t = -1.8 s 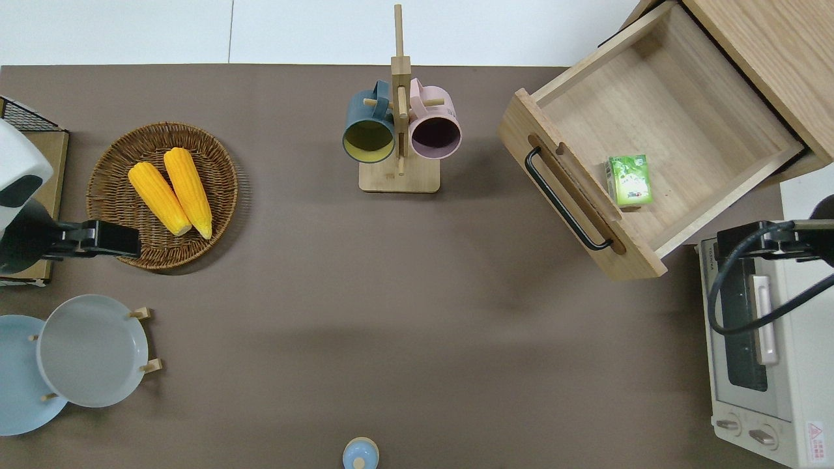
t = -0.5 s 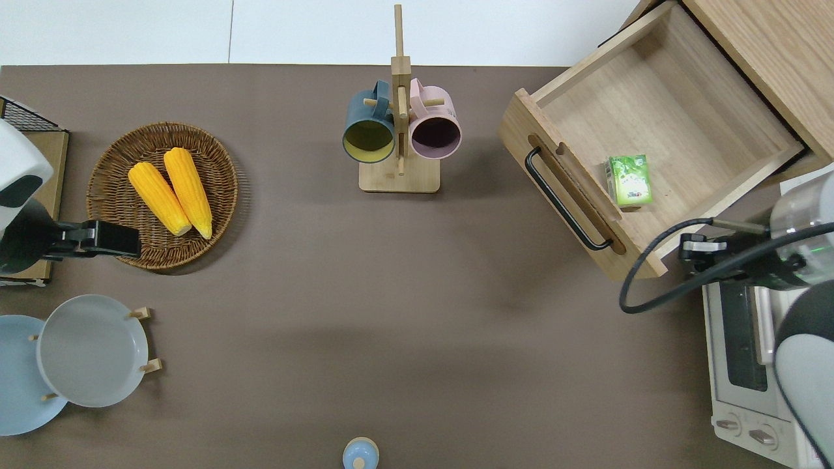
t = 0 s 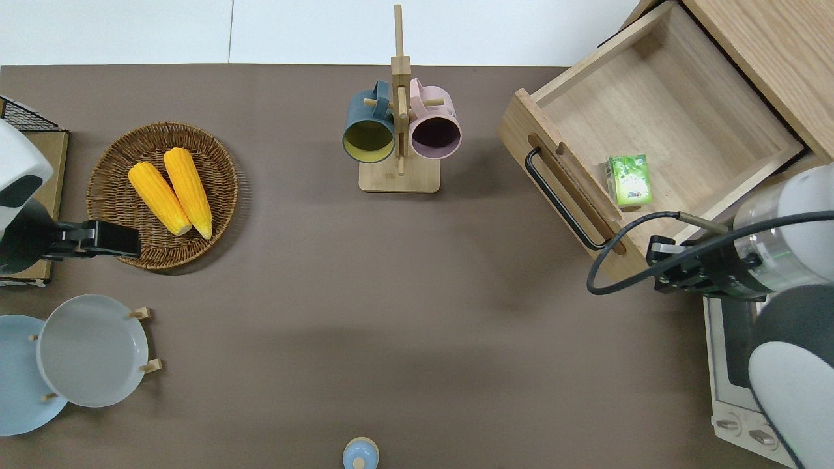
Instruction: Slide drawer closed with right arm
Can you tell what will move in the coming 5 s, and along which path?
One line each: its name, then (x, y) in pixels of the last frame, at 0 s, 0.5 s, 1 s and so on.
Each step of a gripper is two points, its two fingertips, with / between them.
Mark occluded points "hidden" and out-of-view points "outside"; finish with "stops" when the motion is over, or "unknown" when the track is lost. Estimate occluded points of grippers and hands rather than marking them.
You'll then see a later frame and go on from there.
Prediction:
wooden drawer with black handle: (652, 141) (652, 141) (652, 141) (652, 141) (652, 141) (652, 141) (652, 141) (655, 138) (659, 135) (675, 124) (692, 111)
robot's right gripper: (665, 285)/(665, 284) (617, 288)/(616, 288) (575, 281)/(574, 280) (560, 278)/(560, 277) (546, 273)/(546, 273) (544, 260)/(544, 259) (547, 247)/(547, 246) (550, 239)/(550, 239) (558, 235)/(557, 234) (566, 215)/(565, 215) (579, 191)/(579, 191)

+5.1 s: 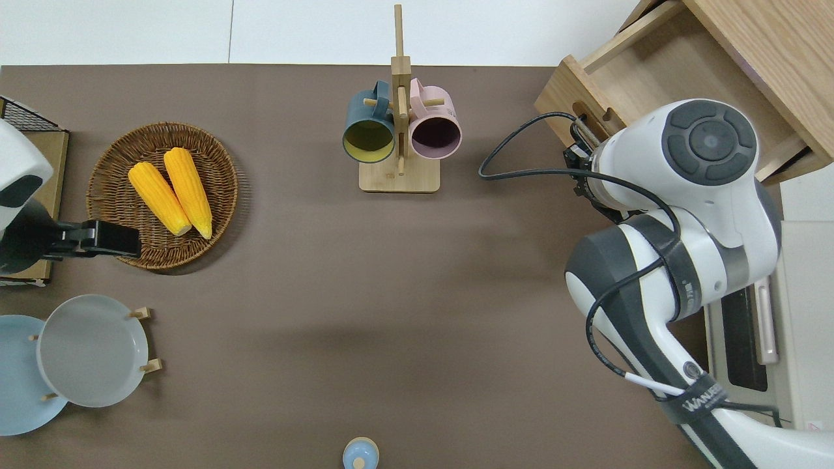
wooden drawer with black handle: (697, 108) (716, 95) (735, 82) (755, 68) (775, 55) (787, 46) (791, 43) stops
robot's right gripper: (583, 189)/(583, 188) (599, 184)/(598, 183) (621, 171)/(621, 170) (641, 161)/(641, 161) (667, 150)/(666, 150) (681, 143)/(681, 142) (683, 142)/(683, 141) (686, 142)/(686, 142) (689, 142)/(689, 141) (690, 140)/(689, 139) (678, 175)/(646, 160)

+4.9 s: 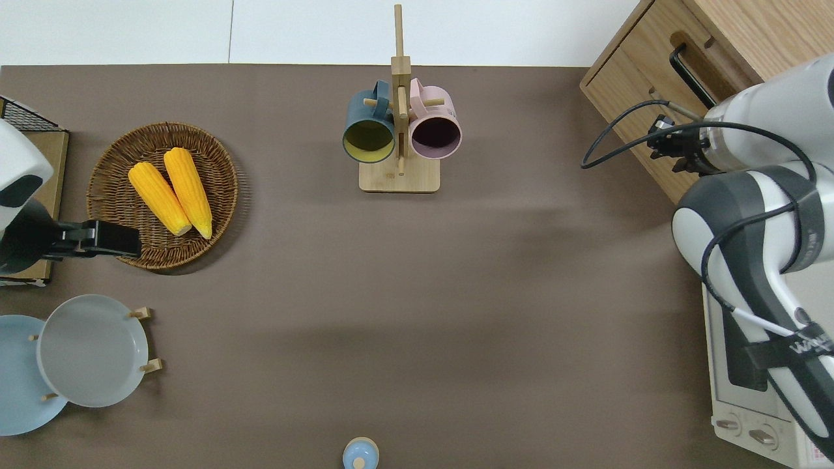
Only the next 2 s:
robot's right gripper: (678, 165)/(659, 153) (692, 196)/(631, 183) (717, 214)/(653, 207) (743, 236)/(674, 231) (760, 245)/(691, 244)

